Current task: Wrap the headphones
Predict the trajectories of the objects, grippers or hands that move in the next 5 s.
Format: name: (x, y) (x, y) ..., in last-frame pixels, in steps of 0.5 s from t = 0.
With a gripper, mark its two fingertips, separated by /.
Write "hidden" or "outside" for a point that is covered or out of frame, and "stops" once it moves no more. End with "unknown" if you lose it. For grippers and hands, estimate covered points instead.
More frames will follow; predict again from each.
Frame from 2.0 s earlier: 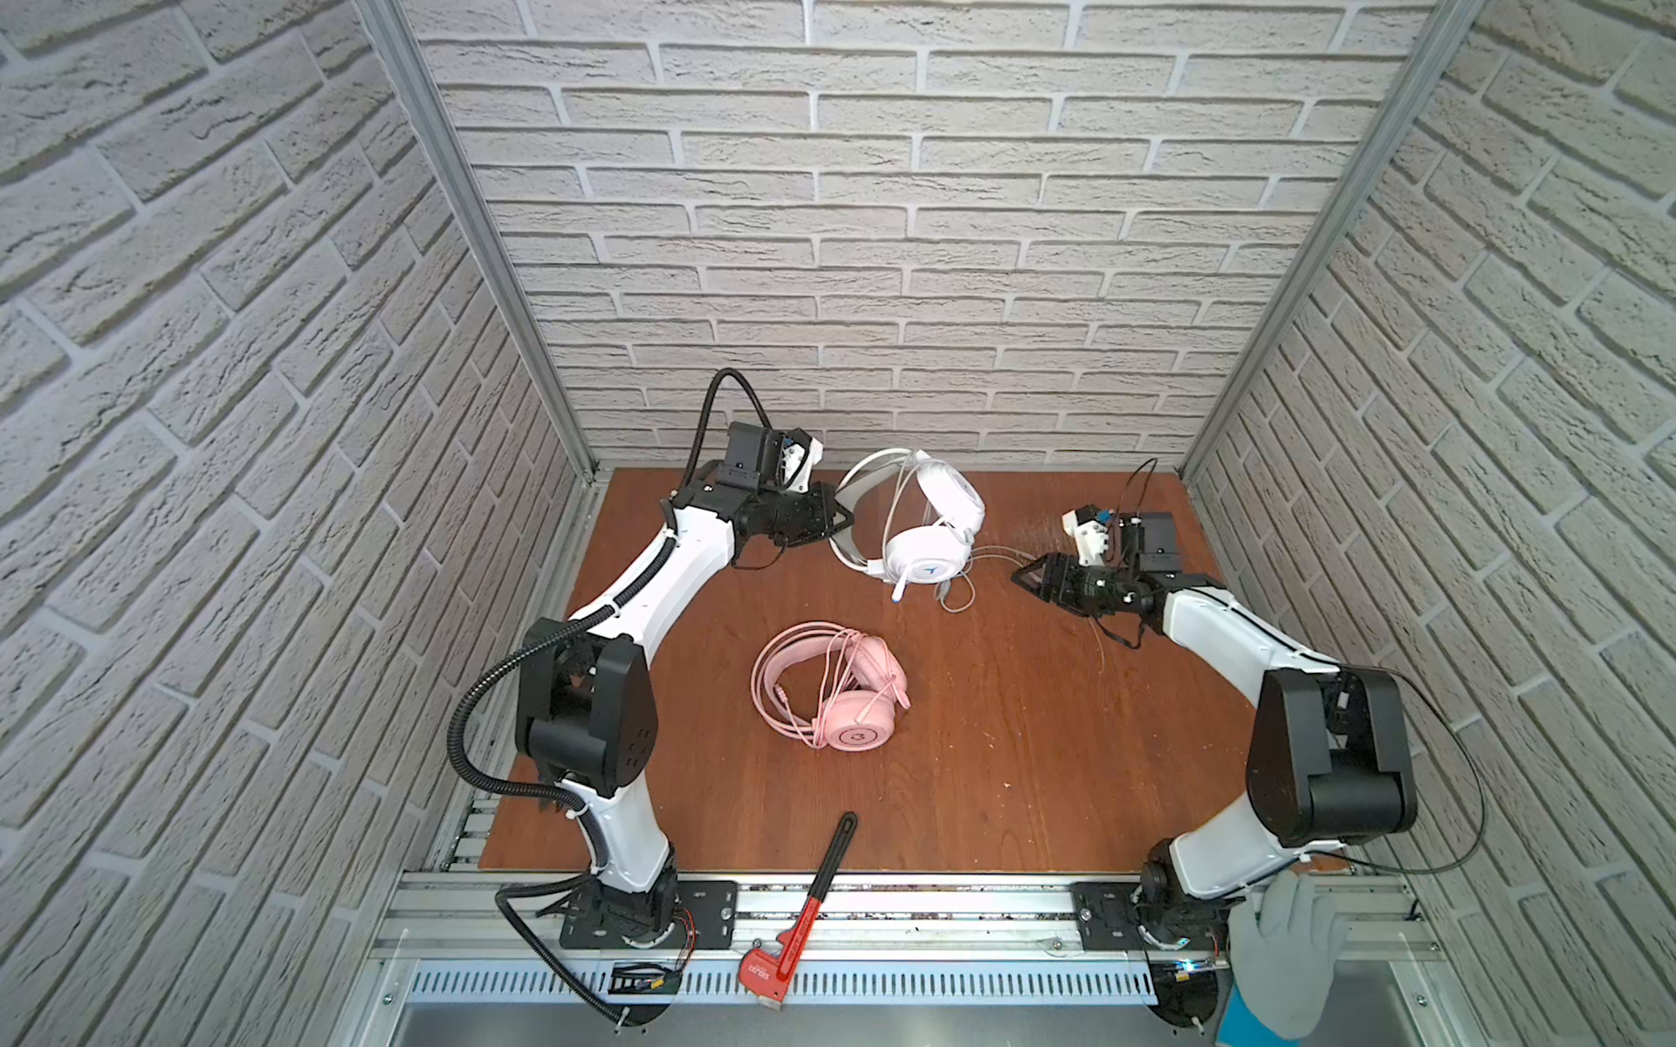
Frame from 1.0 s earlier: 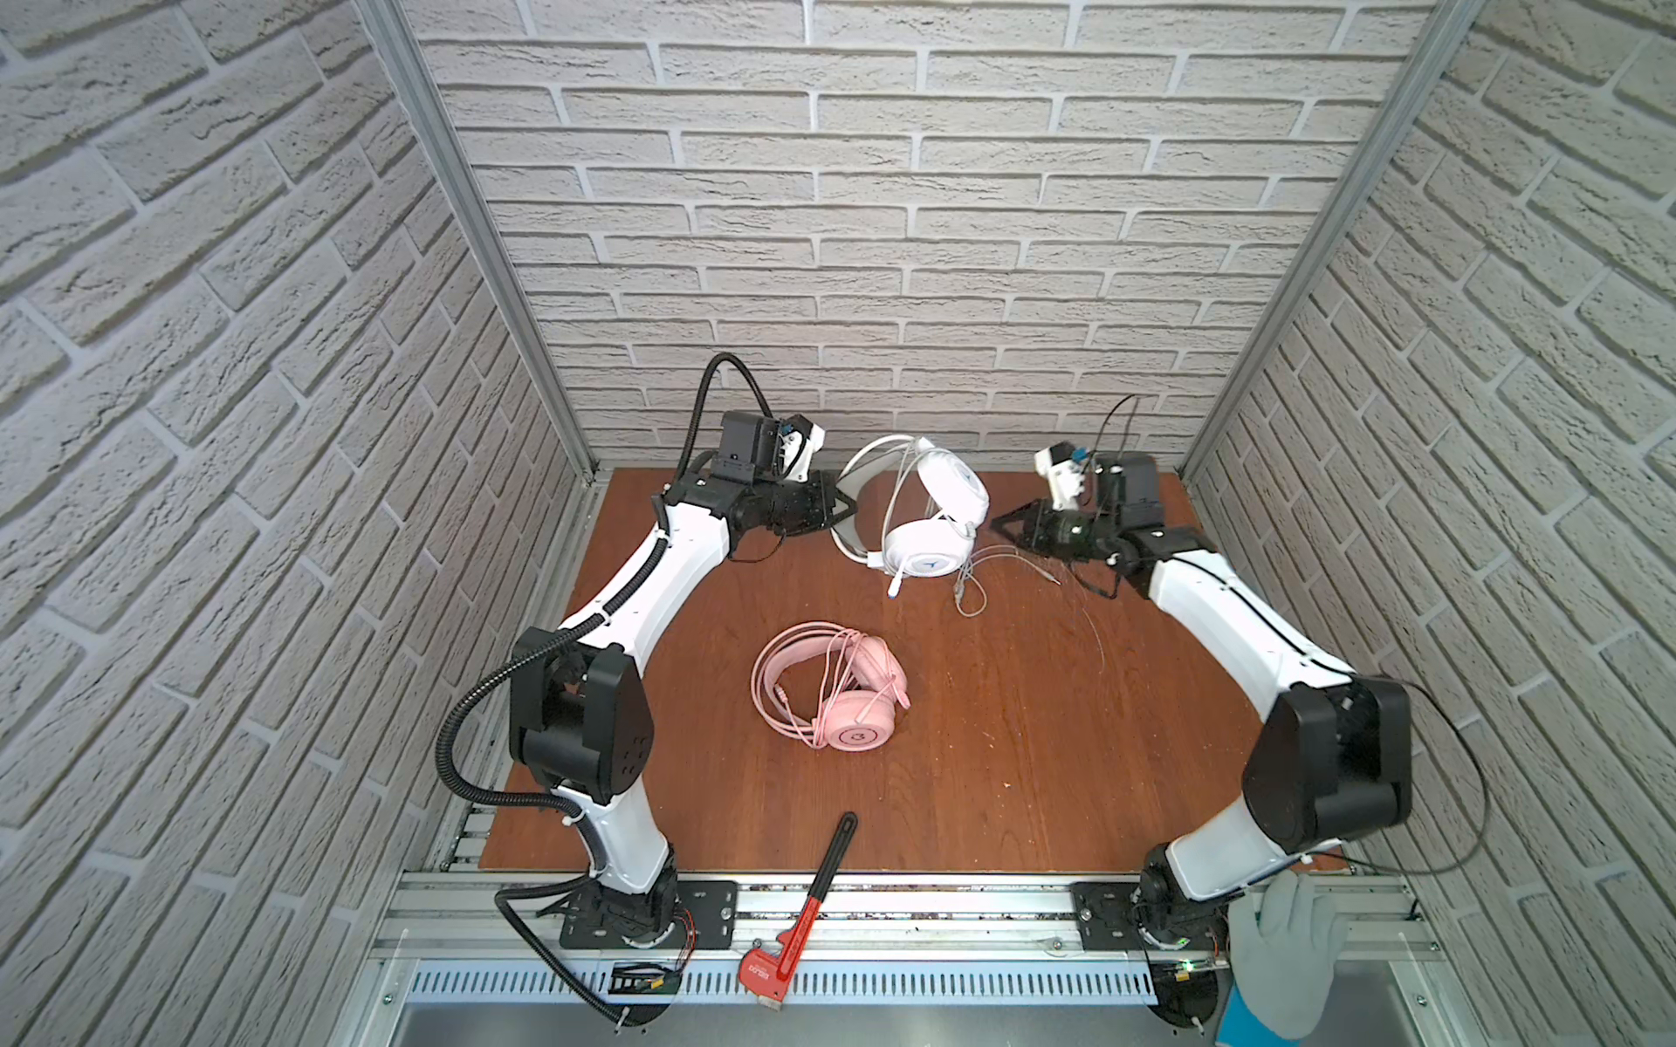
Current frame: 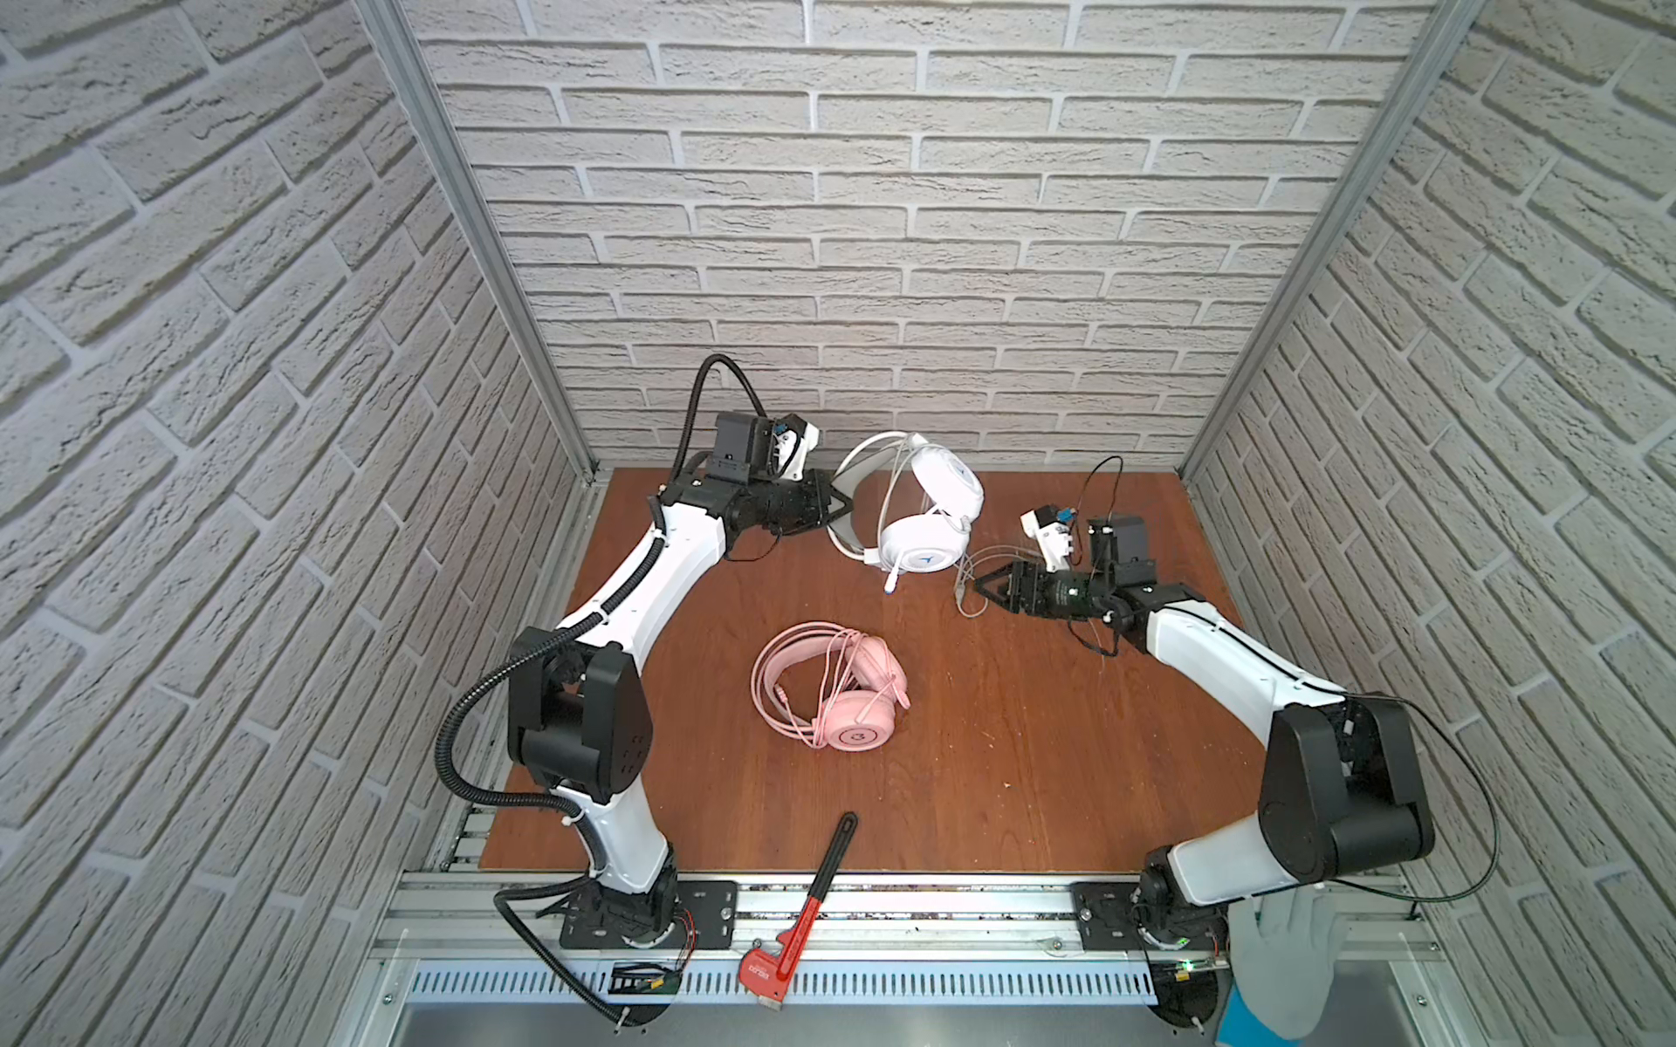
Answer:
white headphones: (906, 508) (909, 505) (911, 508) (903, 504) (901, 503) (901, 510) (911, 508) (948, 518) (956, 497) (947, 464) (912, 449)
robot's left gripper: (851, 505)/(853, 504) (853, 503)/(855, 502) (855, 507)/(857, 506) (846, 505)/(848, 504) (845, 506)/(847, 505) (844, 512)/(846, 511) (857, 515)/(858, 514) (901, 523)/(903, 522) (908, 504)/(909, 503) (903, 471)/(905, 470) (842, 469)/(844, 467)
robot's right gripper: (974, 585)/(995, 589) (947, 597)/(972, 586) (935, 574)/(942, 571) (1017, 459)/(1018, 459) (1058, 518)/(1059, 518) (1033, 542)/(1034, 542) (1022, 582)/(1023, 582) (988, 609)/(991, 609) (968, 629)/(973, 629) (971, 649)/(975, 649) (977, 665)/(980, 665)

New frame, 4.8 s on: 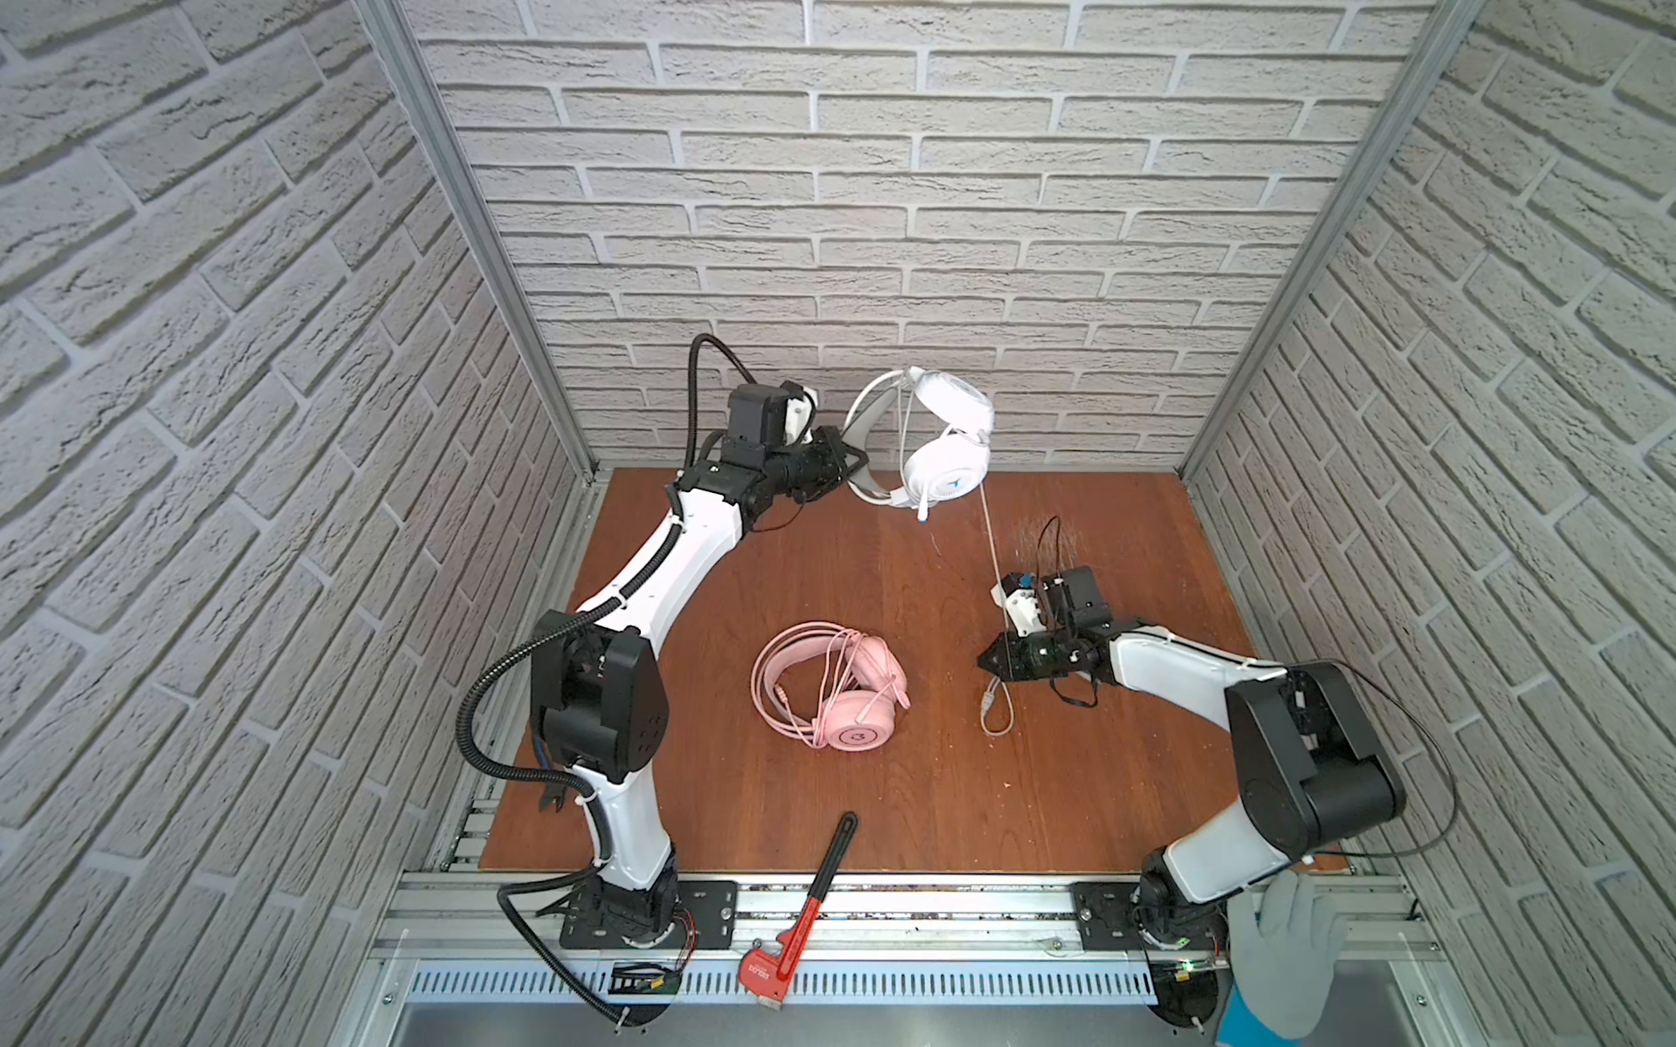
white headphones: (919, 440) (896, 468) (888, 497) (889, 537) (890, 550) (889, 526) (887, 511) (888, 529) (901, 552) (914, 576) (922, 584)
robot's left gripper: (863, 457)/(865, 456) (828, 494)/(829, 492) (818, 519)/(820, 518) (810, 557)/(812, 556) (829, 555)/(832, 554) (816, 543)/(818, 542) (818, 529)/(820, 527) (817, 545)/(820, 544) (836, 547)/(838, 546) (842, 558)/(844, 558) (853, 562)/(856, 563)
robot's right gripper: (978, 662)/(981, 662) (965, 676)/(968, 675) (944, 671)/(945, 670) (937, 622)/(938, 621) (924, 596)/(925, 595) (932, 636)/(932, 635) (936, 667)/(936, 666) (928, 653)/(928, 652) (932, 581)/(933, 580) (952, 540)/(952, 539) (977, 521)/(978, 520)

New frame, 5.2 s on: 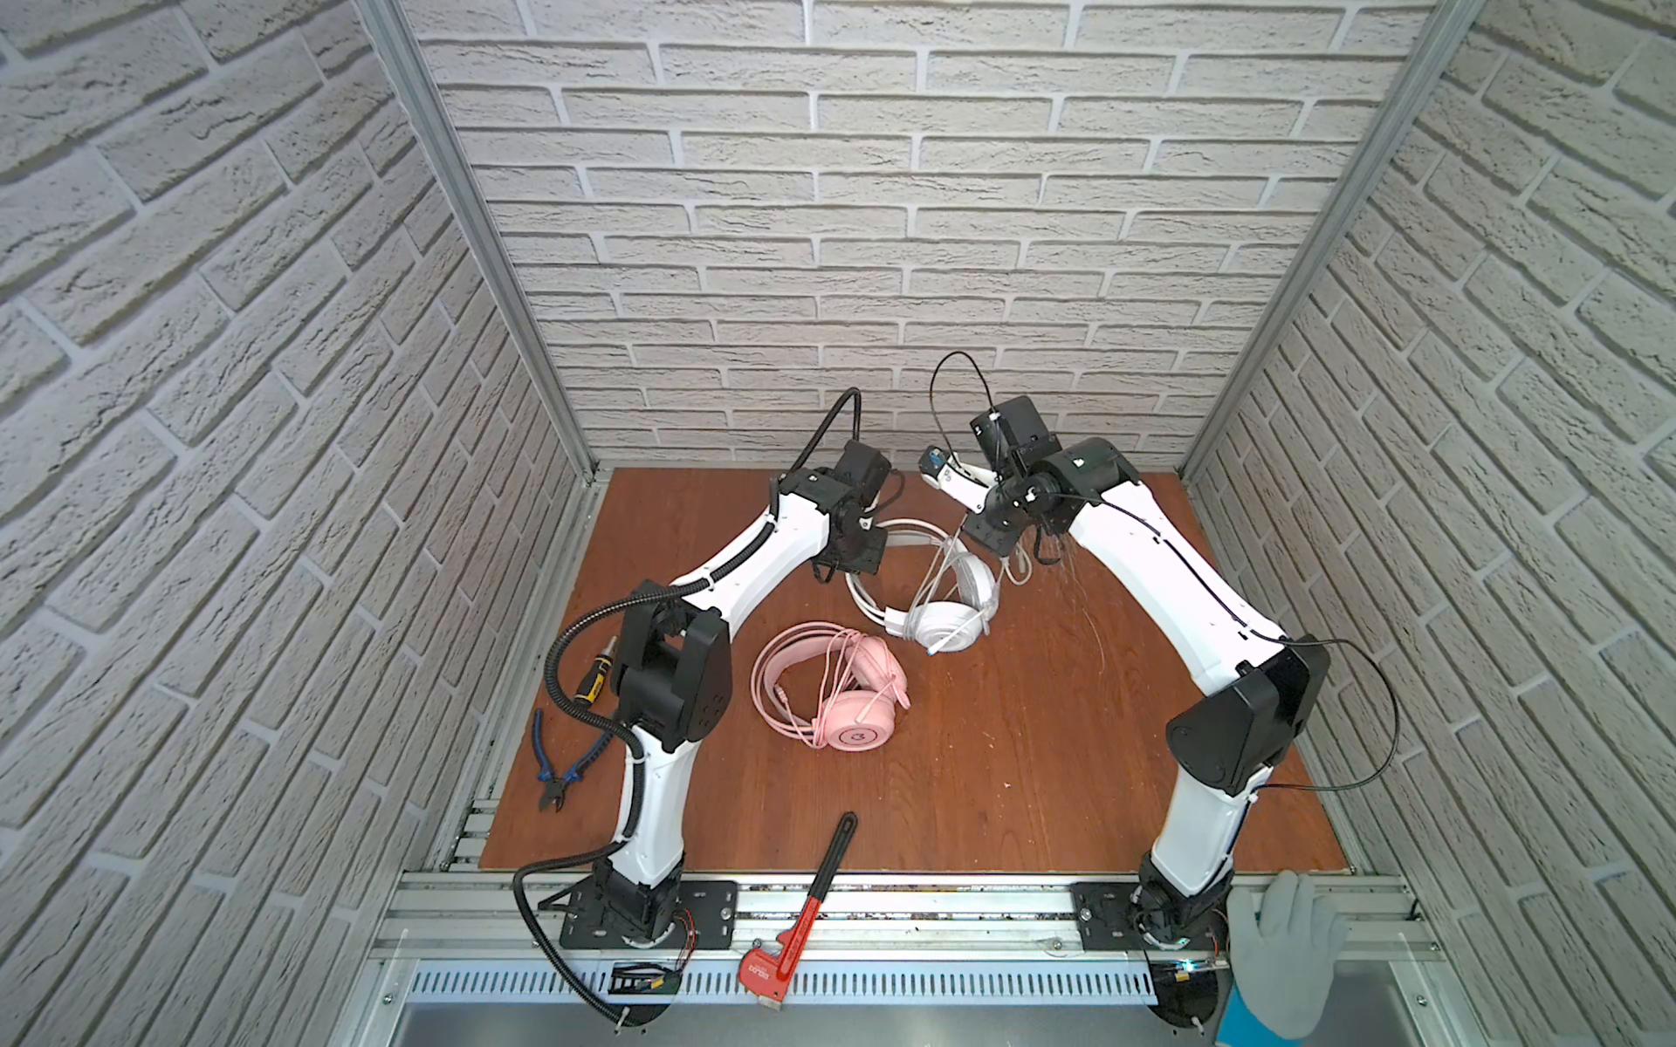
white headphones: (924, 586) (926, 611) (935, 616) (940, 612) (943, 608) (946, 605) stops
robot's left gripper: (859, 560)/(862, 561) (872, 571)/(874, 572) (883, 571)/(885, 571) (888, 568)/(890, 568) (894, 561)/(896, 561) (896, 561)/(898, 562) (901, 565)/(903, 565) stops
robot's right gripper: (982, 517)/(983, 516) (988, 527)/(993, 522) (1003, 564)/(1014, 557) (1020, 609)/(1040, 603) (1024, 602)/(1051, 604) (1009, 609)/(1032, 616) (1008, 591)/(1028, 607) (1007, 596)/(1024, 611) (1002, 628)/(1020, 642) (960, 625)/(976, 637) (941, 619)/(954, 630)

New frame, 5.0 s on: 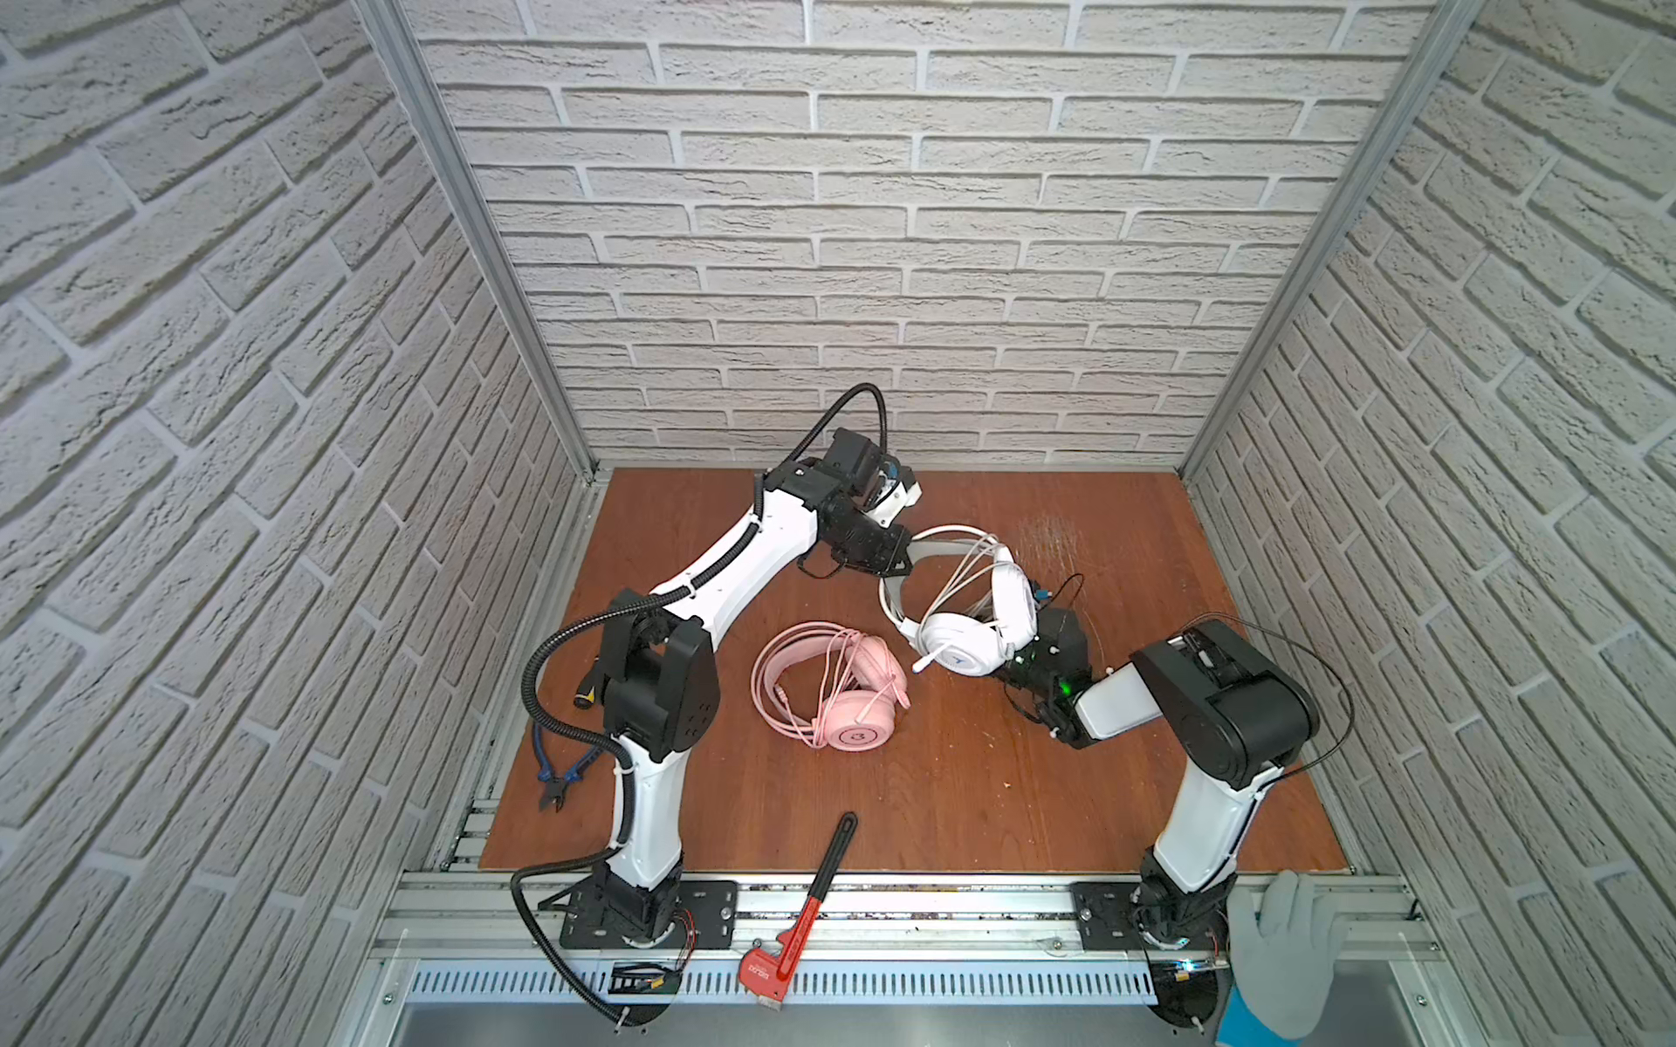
white headphones: (959, 602) (959, 605) (948, 592) (885, 531) (881, 537) (885, 539) (892, 530) (904, 513) (910, 533) (924, 555) (952, 579)
robot's left gripper: (910, 570)/(913, 570) (910, 573)/(912, 573) (893, 564)/(896, 564) (826, 534)/(827, 533) (814, 548)/(816, 547) (824, 553)/(825, 551) (827, 556)/(829, 554) (834, 539)/(836, 538) (841, 553)/(843, 552) (863, 569)/(865, 568) (888, 576)/(890, 575)
robot's right gripper: (942, 622)/(954, 632) (934, 610)/(945, 619) (935, 623)/(936, 623) (959, 653)/(959, 653) (998, 661)/(998, 660) (997, 662)/(998, 662) (966, 686)/(967, 685) (928, 664)/(929, 663) (917, 613)/(918, 612) (938, 538)/(939, 538) (952, 519)/(955, 519)

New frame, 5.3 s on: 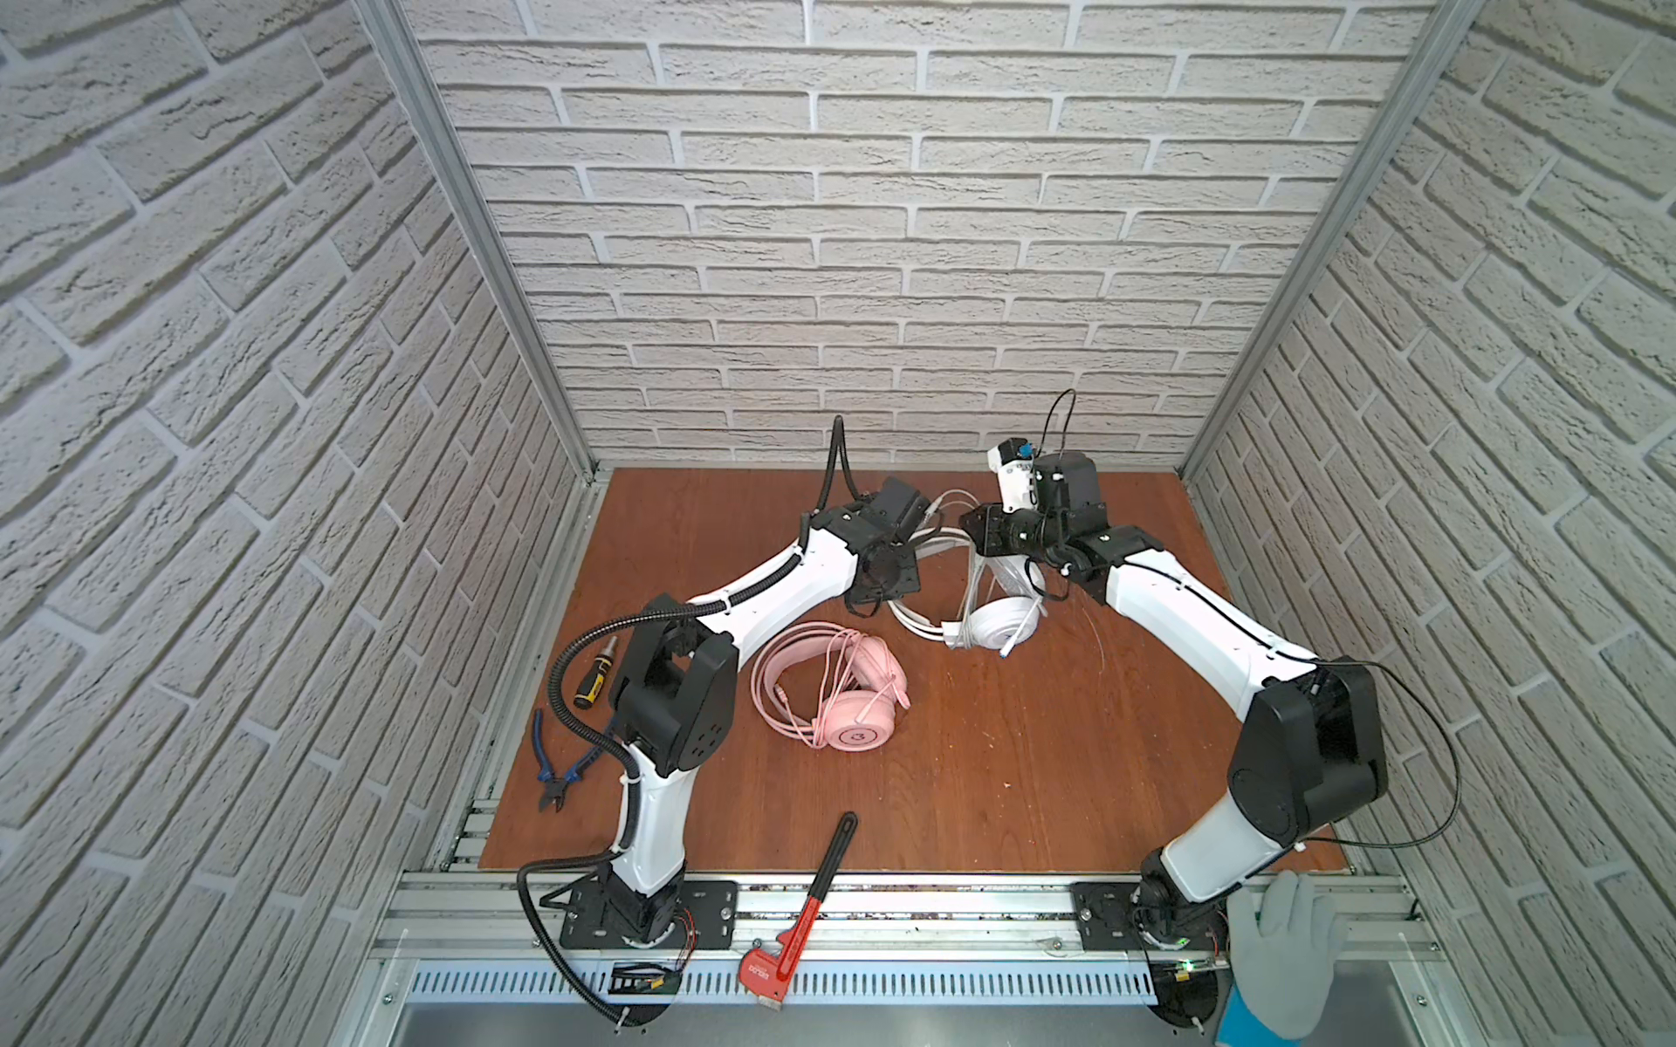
white headphones: (966, 592) (968, 597) (972, 602) (977, 605) (978, 609) (977, 615) (969, 623) (995, 639) (1001, 648) (1006, 657) (1011, 665)
robot's left gripper: (892, 585)/(894, 584) (892, 589)/(895, 588) (897, 582)/(900, 581) (900, 586)/(903, 585) (899, 586)/(902, 586) (901, 588)/(903, 588) (893, 603)/(896, 603) (916, 619)/(918, 618) (915, 628)/(917, 627) (928, 642)/(931, 641) (931, 657)/(933, 656)
robot's right gripper: (960, 519)/(967, 519) (968, 527)/(987, 528) (966, 521)/(985, 522) (937, 565)/(955, 568) (919, 582)/(934, 585) (920, 583)/(925, 585) (968, 566)/(973, 568) (984, 588)/(992, 589) (1000, 578)/(1023, 582) (1040, 579)/(1068, 583) (1045, 585)/(1075, 588)

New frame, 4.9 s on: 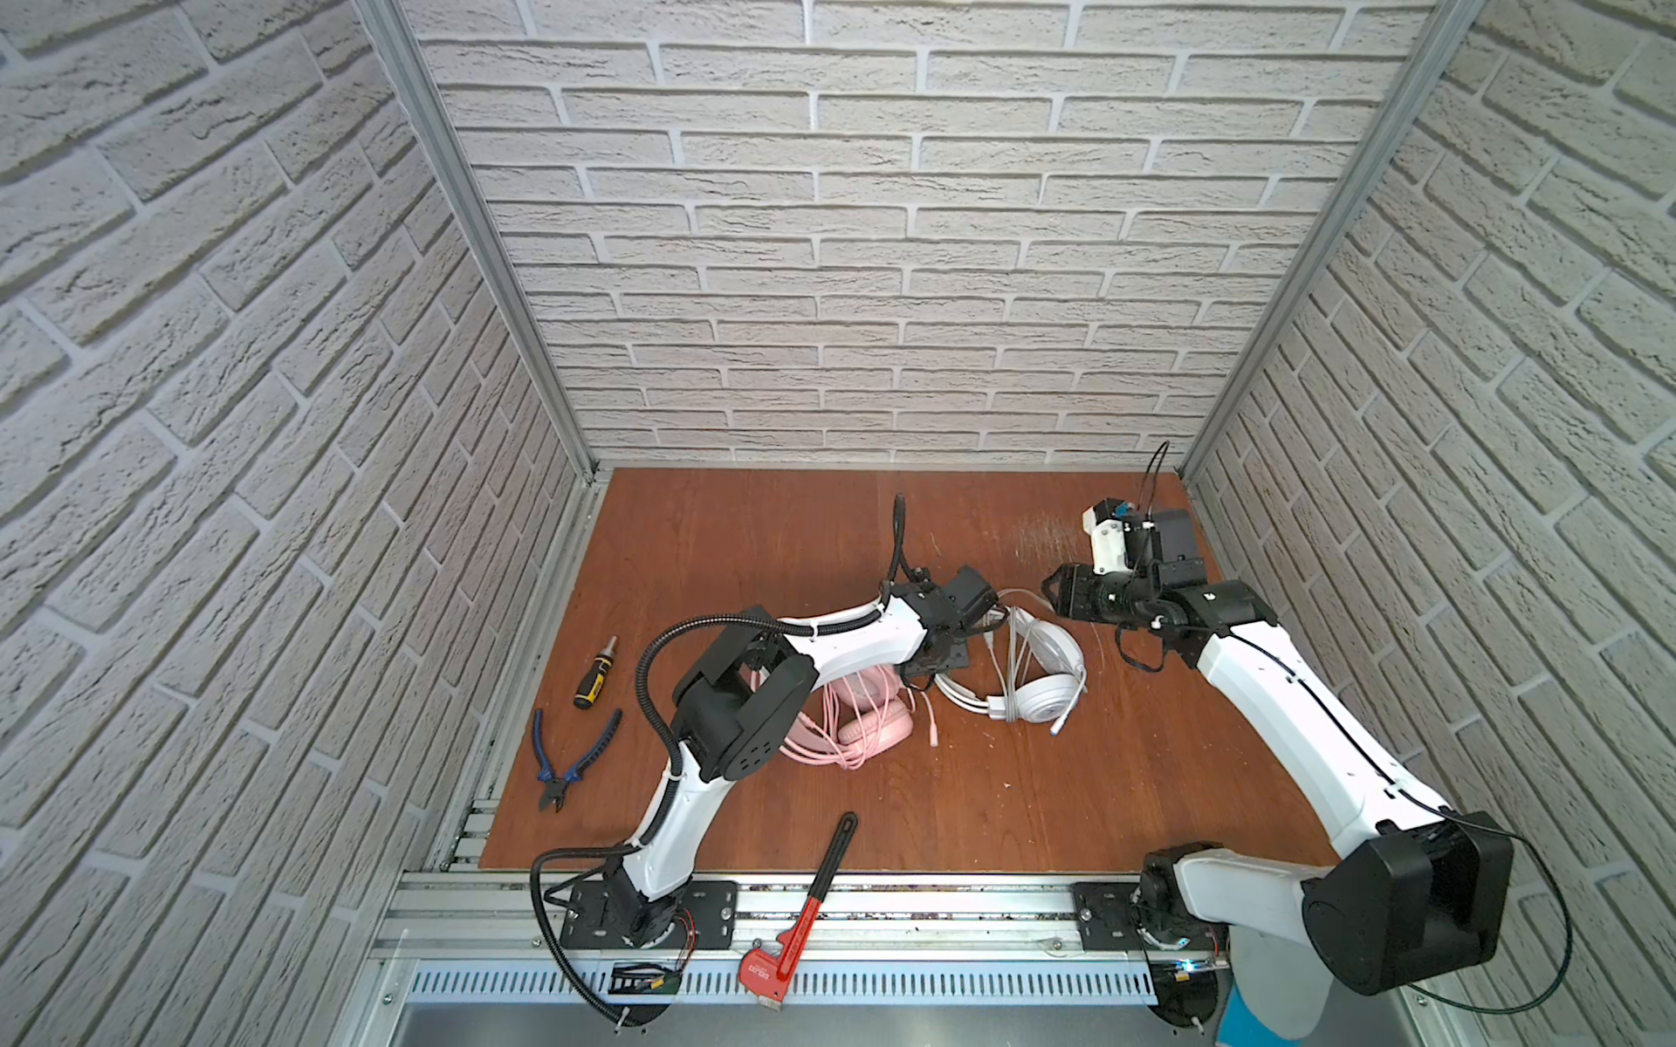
pink headphones: (841, 707) (820, 723) (799, 733) (799, 733) (799, 733) (799, 733) (799, 733) (799, 729) (806, 706) (814, 673) (809, 662)
robot's left gripper: (933, 655)/(936, 654) (936, 645)/(940, 644) (949, 641)/(957, 639) (940, 655)/(968, 646) (907, 624)/(967, 607) (755, 697)/(818, 661) (689, 816)/(734, 765) (721, 797)/(741, 773) (734, 732)/(740, 728) (737, 679)/(746, 675) (724, 651)/(773, 632)
robot's right gripper: (1045, 585)/(1074, 588) (1045, 584)/(1075, 588) (1050, 582)/(1079, 587) (1051, 583)/(1081, 587) (1047, 585)/(1076, 587) (1018, 616)/(1062, 605) (1011, 637)/(1055, 619) (1004, 643)/(1049, 623) (1006, 643)/(1054, 624) (1034, 636)/(1094, 625) (1134, 637)/(1156, 640)

